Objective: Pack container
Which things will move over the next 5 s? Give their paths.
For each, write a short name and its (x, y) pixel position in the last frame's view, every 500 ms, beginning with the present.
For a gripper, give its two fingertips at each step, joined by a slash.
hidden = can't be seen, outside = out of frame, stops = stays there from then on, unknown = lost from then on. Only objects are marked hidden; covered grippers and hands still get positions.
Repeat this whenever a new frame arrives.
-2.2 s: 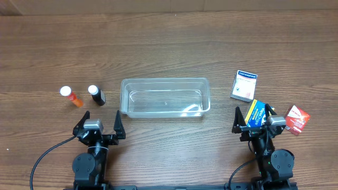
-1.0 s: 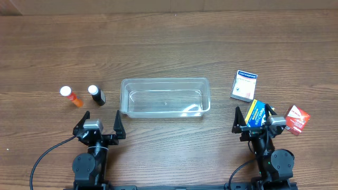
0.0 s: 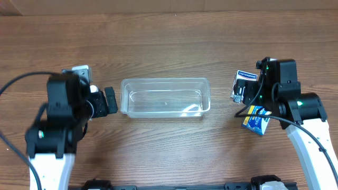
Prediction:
dark bottle with white cap: (97, 95) (97, 95) (97, 95) (100, 93) (116, 84) (128, 83) (133, 95) stops
robot's left gripper: (83, 99)/(113, 94) (69, 88)/(98, 78) (85, 93)/(106, 86) (94, 93)/(100, 91) (101, 78)/(107, 77) (125, 87)/(131, 86) (130, 93)/(135, 92) (123, 84)/(140, 81) (51, 79)/(80, 63) (49, 100)/(72, 81) (61, 101)/(78, 86)
robot's right gripper: (235, 88)/(264, 91) (236, 88)/(264, 91) (236, 88)/(264, 90) (236, 88)/(264, 90) (239, 87)/(267, 91) (246, 85)/(273, 92) stops

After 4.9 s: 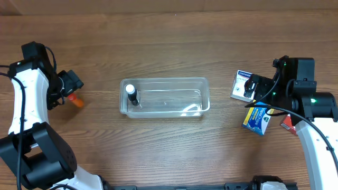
orange tube with white cap: (72, 97) (72, 97) (79, 98) (97, 101) (116, 103) (127, 105) stops
robot's left gripper: (60, 103)/(79, 87) (66, 98)/(74, 92) (70, 102)/(75, 98) (88, 78)/(95, 75) (118, 99)/(125, 97) (126, 104)/(132, 103) (120, 103)/(137, 100) (97, 76)/(128, 69) (73, 108)/(106, 97) (82, 118)/(110, 106) (59, 116)/(84, 100)
robot's right gripper: (246, 85)/(273, 93) (246, 85)/(273, 93) (246, 85)/(273, 93) (246, 85)/(273, 93) (246, 85)/(272, 93) (246, 85)/(272, 93) (246, 85)/(272, 93) (246, 87)/(272, 95) (255, 84)/(282, 95) (249, 68)/(276, 76) (240, 80)/(264, 85)

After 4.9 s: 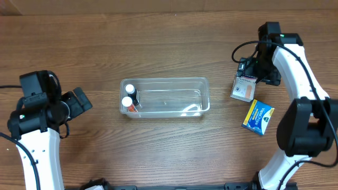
robot's right gripper: (241, 77)/(266, 83) (236, 82)/(260, 87) (233, 85)/(256, 90) (234, 86)/(255, 90) (233, 87)/(256, 92) (235, 89)/(258, 94) (237, 90)/(260, 94) (239, 81)/(263, 85) (234, 82)/(258, 88) (235, 88)/(256, 93) (237, 91)/(255, 95)

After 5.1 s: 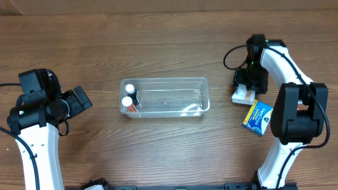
white Hansaplast box: (245, 90) (220, 85) (185, 92) (177, 96) (167, 98) (165, 99) stops
blue and yellow VapoDrops box: (258, 117) (258, 117) (258, 117) (258, 117) (258, 117) (258, 117) (258, 117) (258, 117) (256, 118) (235, 112) (209, 104)
robot's right gripper: (237, 90)/(254, 94) (208, 76)/(228, 76) (180, 91)/(200, 90) (179, 95)/(204, 94) (180, 95)/(203, 94) (220, 66)/(248, 73) (251, 97)/(274, 111) (247, 111)/(270, 123) (246, 113)/(264, 122) (244, 92)/(263, 100) (185, 86)/(205, 85)

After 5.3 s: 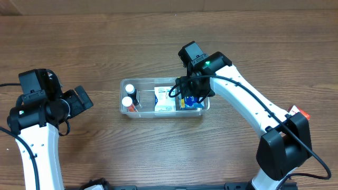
red and white box: (295, 120) (295, 120) (295, 120) (295, 120) (295, 120) (295, 120) (297, 122) (293, 119) (288, 113) (268, 105) (225, 98)
robot's right gripper: (180, 95)/(200, 93) (179, 95)/(202, 93) (263, 58)/(290, 74) (293, 102)/(313, 120) (284, 110)/(304, 126) (287, 103)/(308, 120) (281, 112)/(301, 129) (280, 114)/(295, 127) (291, 106)/(293, 108) (277, 89)/(278, 90) (202, 85)/(203, 85)

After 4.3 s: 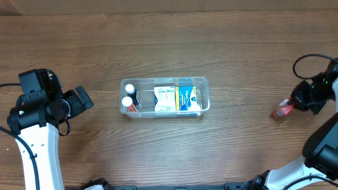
red and white box: (285, 108) (242, 101) (199, 94) (183, 94) (181, 97) (176, 95) (170, 92) stops
robot's left gripper: (63, 114)/(88, 98) (63, 114)/(88, 98) (63, 114)/(88, 98) (63, 114)/(88, 98) (63, 114)/(88, 98) (63, 115)/(88, 99) (63, 115)/(88, 99) (74, 101)/(102, 91) (72, 116)/(101, 107) (74, 131)/(102, 120) (74, 131)/(102, 120)
robot's right gripper: (290, 103)/(291, 104) (232, 82)/(234, 82) (188, 86)/(189, 85) (186, 83)/(187, 83) (184, 93)/(184, 93) (180, 95)/(192, 94) (181, 94)/(189, 90) (247, 54)/(275, 60) (249, 83)/(278, 89) (243, 110)/(271, 115) (241, 93)/(269, 94)

